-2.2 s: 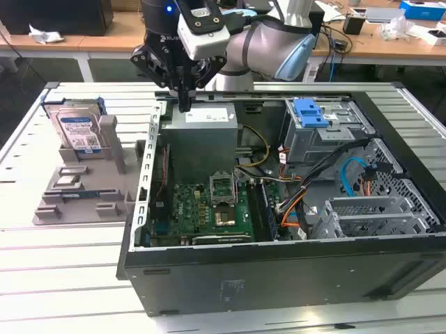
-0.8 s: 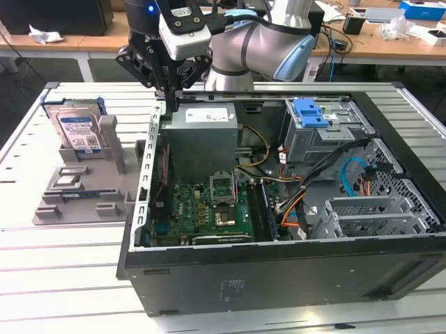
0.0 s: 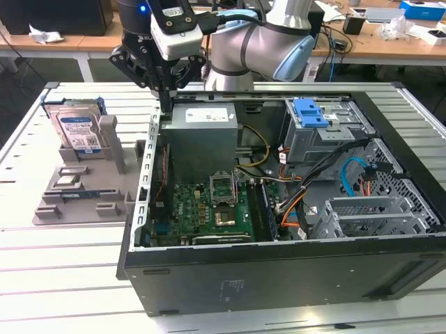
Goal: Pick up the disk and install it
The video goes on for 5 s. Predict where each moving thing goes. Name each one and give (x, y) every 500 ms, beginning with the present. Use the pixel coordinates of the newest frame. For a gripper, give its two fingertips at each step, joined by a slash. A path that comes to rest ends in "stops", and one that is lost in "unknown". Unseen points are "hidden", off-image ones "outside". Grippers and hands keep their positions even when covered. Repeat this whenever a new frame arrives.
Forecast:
gripper: (171, 110)/(170, 110) (165, 110)/(165, 110) (161, 110)/(161, 110) (157, 110)/(157, 110) (152, 110)/(152, 110) (147, 110)/(147, 110) (142, 110)/(142, 110) (134, 110)/(134, 110) (124, 110)/(124, 110) (110, 110)/(110, 110) (98, 108)/(97, 108)

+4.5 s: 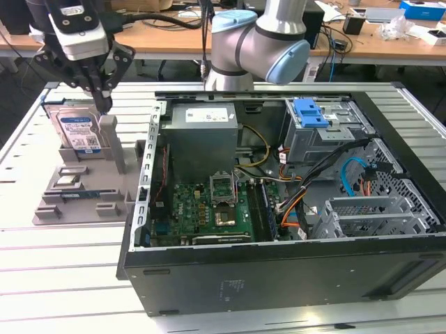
gripper: (110, 110)/(110, 110) (98, 108)/(97, 108) (85, 107)/(85, 107) (74, 107)/(74, 107) (62, 107)/(62, 107) (52, 104)/(52, 104) (46, 101)/(45, 101) (42, 98)/(42, 98) (40, 95)/(39, 95) stops

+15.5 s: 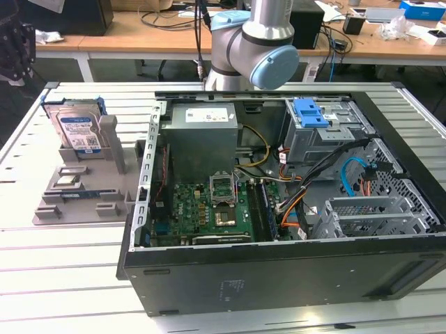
gripper: (31, 96)/(31, 96) (31, 96)/(31, 96) (31, 96)/(31, 97) (34, 92)/(28, 100) (35, 89)/(26, 103) (39, 86)/(29, 99) (45, 80)/(37, 92) (50, 76)/(41, 88) (53, 77)/(45, 88) (56, 82)/(48, 94) (60, 88)/(52, 99)

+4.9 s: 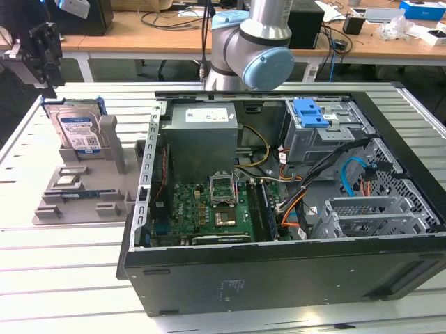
gripper: (59, 87)/(52, 98) (62, 92)/(55, 104) (64, 96)/(57, 108) (66, 101)/(59, 113) (67, 105)/(62, 117) (69, 110)/(64, 121) (70, 112)/(65, 124) stops

